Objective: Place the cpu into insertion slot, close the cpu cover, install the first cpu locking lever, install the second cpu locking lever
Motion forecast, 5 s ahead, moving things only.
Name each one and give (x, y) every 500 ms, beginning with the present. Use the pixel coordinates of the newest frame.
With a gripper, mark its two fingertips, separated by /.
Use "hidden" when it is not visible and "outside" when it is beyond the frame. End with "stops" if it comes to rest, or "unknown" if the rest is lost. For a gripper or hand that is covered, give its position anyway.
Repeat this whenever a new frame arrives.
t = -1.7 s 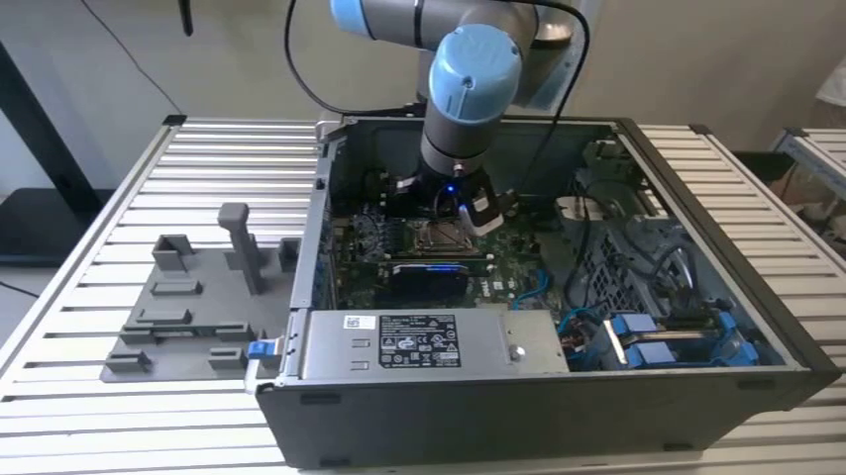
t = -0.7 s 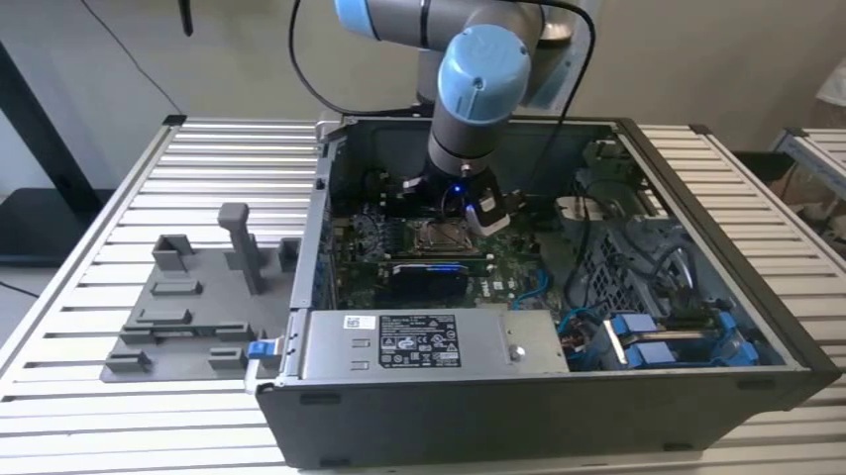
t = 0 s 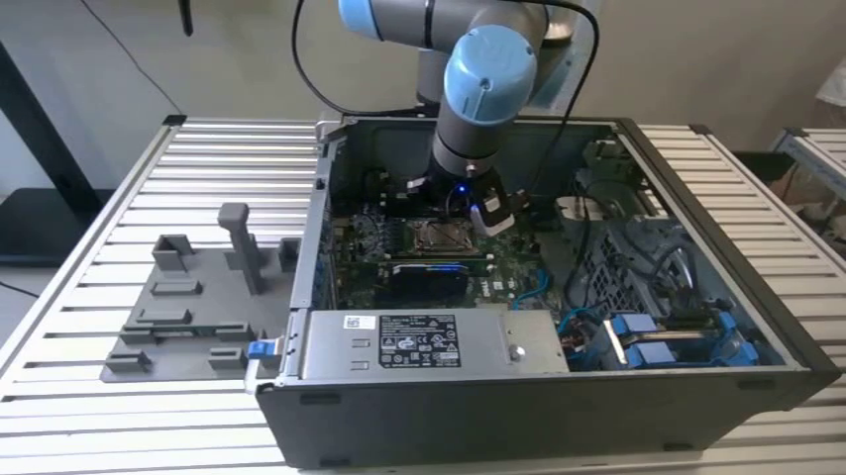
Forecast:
gripper: (443, 217)/(442, 217) (445, 217)/(445, 217) (447, 217)/(446, 217) (447, 217)/(446, 217) (447, 217)/(446, 217) (447, 218)/(446, 218) (446, 218)/(446, 218) (446, 215)/(446, 215) (447, 207)/(447, 207) (436, 207)/(436, 207) (425, 207)/(424, 207)

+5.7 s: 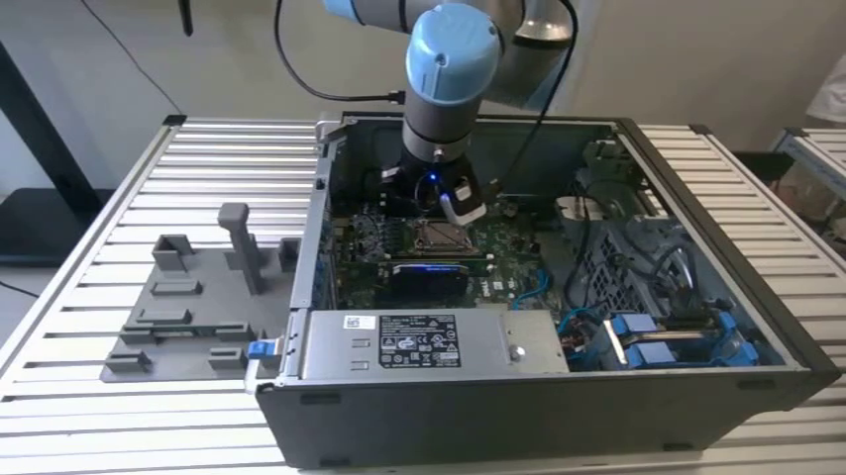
gripper: (421, 209)/(420, 209) (416, 211)/(416, 211) (415, 212)/(415, 212) (415, 213)/(415, 213) (417, 215)/(416, 215) (419, 216)/(419, 216) (422, 216)/(422, 216) (426, 217)/(426, 217) (430, 218)/(430, 218) (434, 218)/(434, 218) (439, 219)/(438, 219)

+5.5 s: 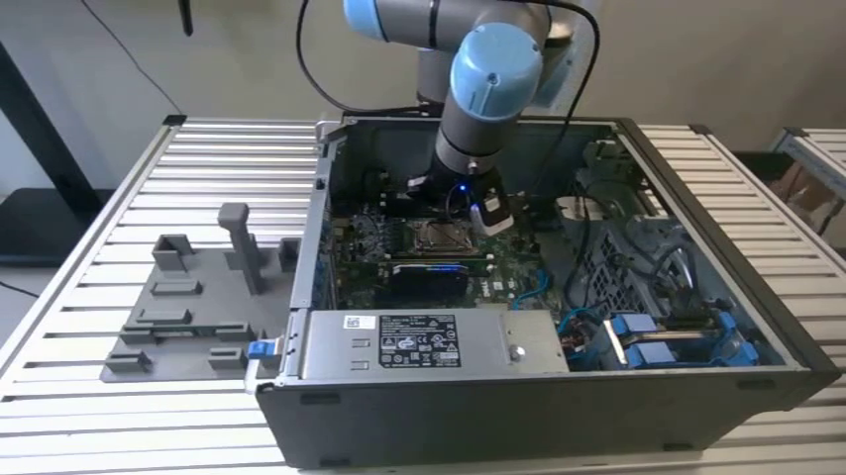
gripper: (442, 219)/(442, 219) (445, 219)/(445, 219) (448, 219)/(448, 219) (449, 218)/(449, 218) (449, 216)/(449, 216) (449, 215)/(449, 215) (449, 208)/(449, 208) (449, 202)/(449, 202) (449, 200)/(448, 200) (448, 205)/(447, 205) (446, 213)/(445, 213)

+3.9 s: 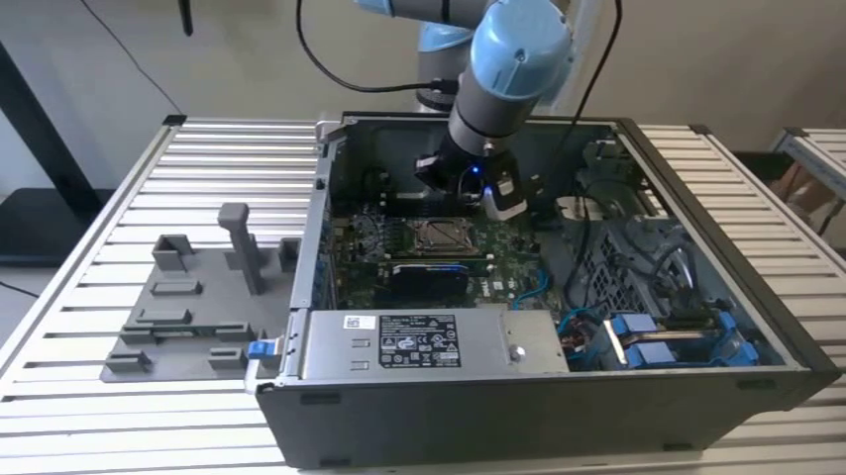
gripper: (449, 200)/(449, 200) (448, 204)/(448, 204) (446, 211)/(446, 211) (445, 212)/(445, 212) (446, 207)/(445, 207) (447, 197)/(446, 197) (443, 201)/(443, 200) (441, 207)/(441, 207) (440, 214)/(440, 214) (439, 221)/(439, 221) (439, 222)/(438, 222)

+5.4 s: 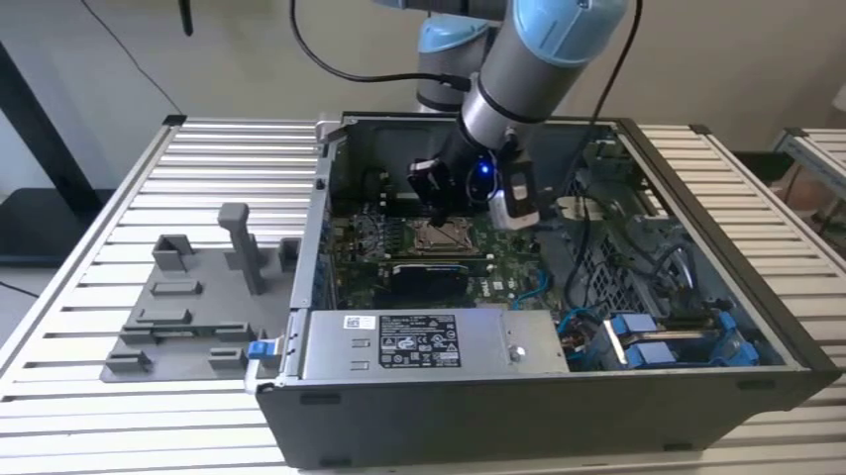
gripper: (438, 222)/(437, 222) (435, 225)/(435, 225) (428, 228)/(427, 228) (417, 232)/(417, 232) (414, 236)/(413, 236) (414, 237)/(413, 237) (413, 240)/(412, 240) (412, 242)/(411, 242) stops

